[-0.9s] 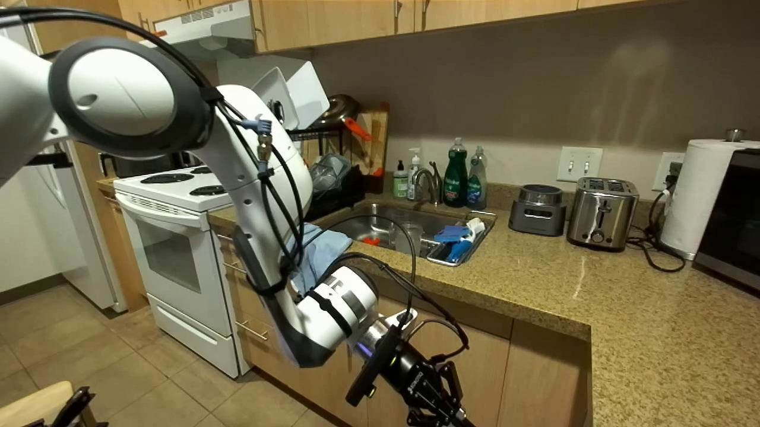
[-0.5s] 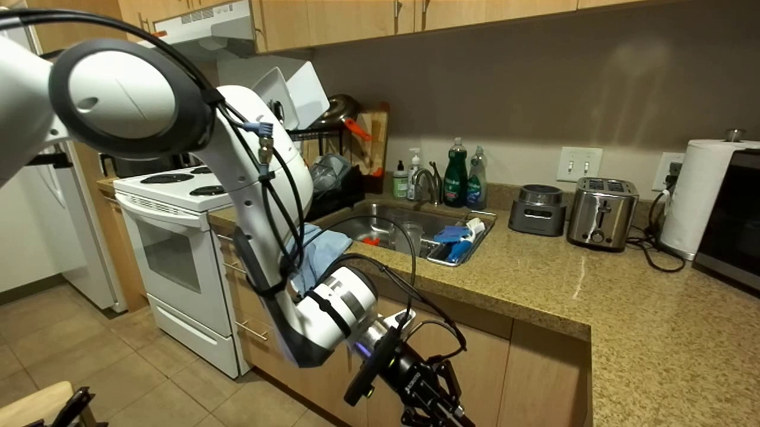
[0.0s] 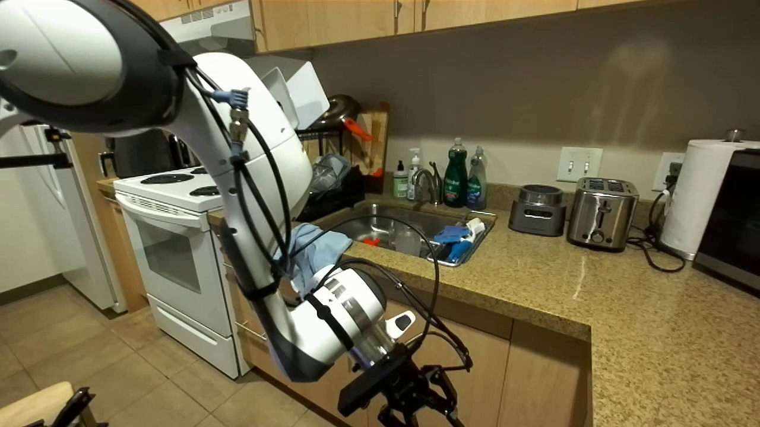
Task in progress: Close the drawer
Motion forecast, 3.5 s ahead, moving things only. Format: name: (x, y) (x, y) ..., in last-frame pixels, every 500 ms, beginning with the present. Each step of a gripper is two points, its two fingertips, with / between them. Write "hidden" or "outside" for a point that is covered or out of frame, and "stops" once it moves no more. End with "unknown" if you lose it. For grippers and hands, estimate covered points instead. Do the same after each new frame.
gripper: outside outside outside (334, 425)/(280, 417) (362, 337)/(308, 326) (371, 325)/(311, 317) (358, 319)/(297, 312) (357, 320)/(295, 313)

